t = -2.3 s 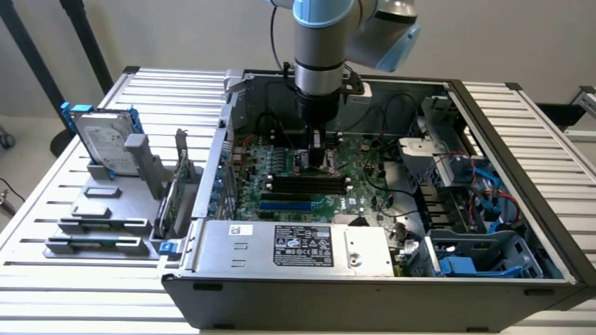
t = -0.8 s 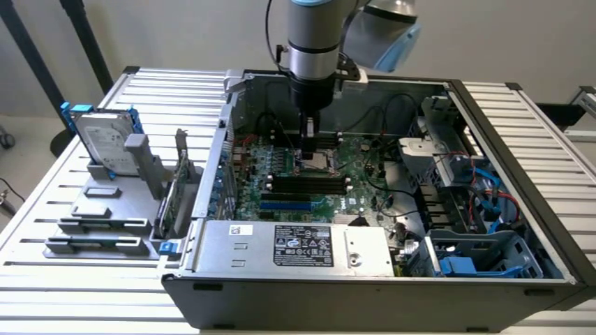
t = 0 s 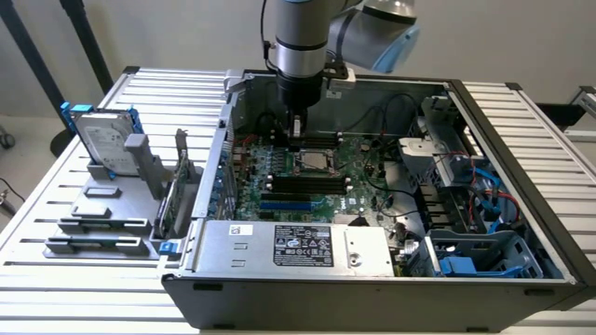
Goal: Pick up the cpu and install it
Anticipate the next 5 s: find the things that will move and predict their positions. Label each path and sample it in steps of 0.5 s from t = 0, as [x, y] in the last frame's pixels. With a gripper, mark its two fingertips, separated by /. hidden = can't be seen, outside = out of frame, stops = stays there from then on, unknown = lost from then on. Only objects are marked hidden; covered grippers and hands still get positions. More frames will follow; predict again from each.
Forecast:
gripper: [294, 154]/[294, 152] [294, 153]/[294, 153] [294, 153]/[294, 153] [294, 153]/[294, 153] [295, 153]/[295, 153] [304, 150]/[304, 150] [315, 147]/[315, 146] [328, 142]/[328, 142] [340, 139]/[340, 139] [352, 138]/[352, 138] [362, 138]/[362, 138]

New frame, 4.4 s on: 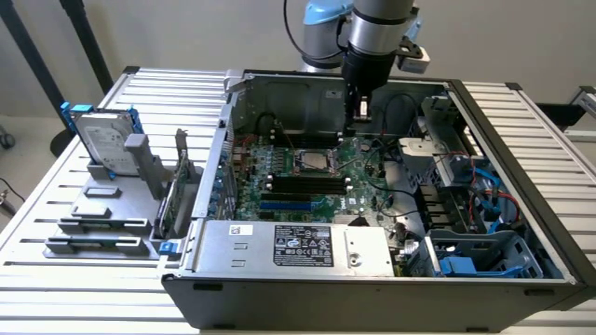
metal CPU socket locking lever: [347, 164] [347, 164] [347, 164] [347, 164] [347, 164] [347, 164] [347, 164] [346, 163] [344, 161] [328, 170] [319, 175]
gripper: [349, 138]/[349, 138] [360, 138]/[360, 138] [364, 140]/[364, 140] [368, 142]/[368, 142] [370, 145]/[370, 145] [369, 148]/[369, 148] [368, 150]/[368, 150] [364, 150]/[364, 150] [358, 150]/[358, 150] [353, 150]/[353, 150] [346, 150]/[346, 149]

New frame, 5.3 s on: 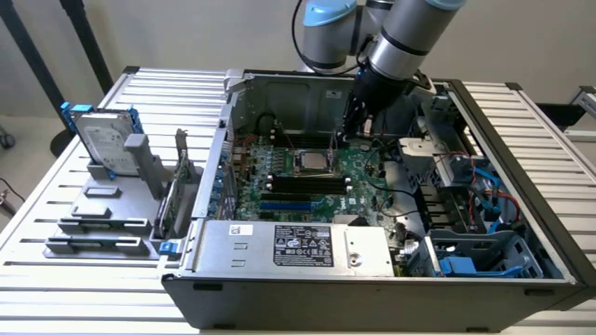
gripper: [340, 149]/[340, 149] [330, 149]/[330, 148] [321, 149]/[321, 148] [313, 149]/[313, 149] [307, 151]/[307, 151] [303, 153]/[303, 153] [301, 156]/[301, 156] [299, 159]/[299, 159] stops

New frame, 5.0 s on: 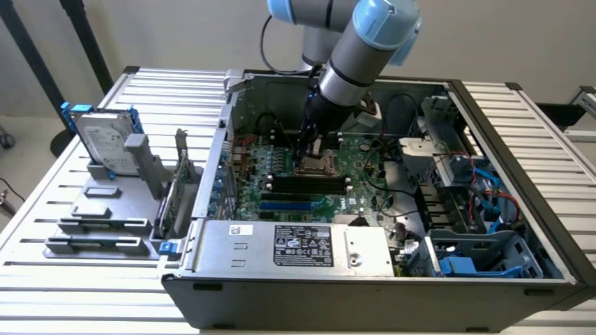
gripper: [297, 162]/[297, 161] [296, 162]/[296, 162] [295, 159]/[295, 159] [289, 156]/[289, 156] [283, 154]/[283, 154] [283, 154]/[283, 154] [283, 154]/[283, 154] [283, 154]/[283, 154] [281, 154]/[281, 154] stops

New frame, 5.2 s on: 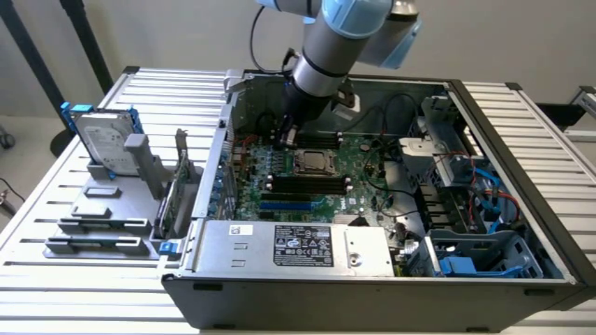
gripper: [278, 151]/[278, 151] [277, 150]/[277, 150] [275, 149]/[275, 149] [273, 148]/[273, 148] [273, 146]/[273, 146] [273, 145]/[273, 145] [274, 144]/[274, 144] [274, 143]/[275, 143] [275, 142]/[275, 142] [276, 138]/[277, 138] [278, 134]/[278, 134]

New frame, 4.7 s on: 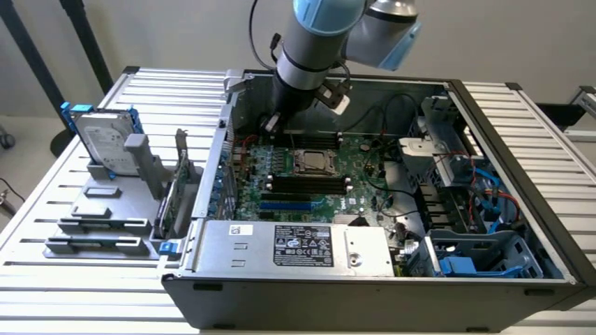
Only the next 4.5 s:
metal CPU socket locking lever: [292, 138] [291, 138] [291, 138] [291, 137] [293, 137] [295, 137] [298, 137] [305, 140] stops
gripper: [277, 136]/[277, 136] [279, 133]/[279, 133] [281, 131]/[281, 131] [282, 129]/[282, 129] [284, 128]/[284, 128] [287, 128]/[287, 128] [291, 128]/[291, 128] [294, 128]/[294, 128] [295, 130]/[296, 130] [298, 133]/[298, 132]

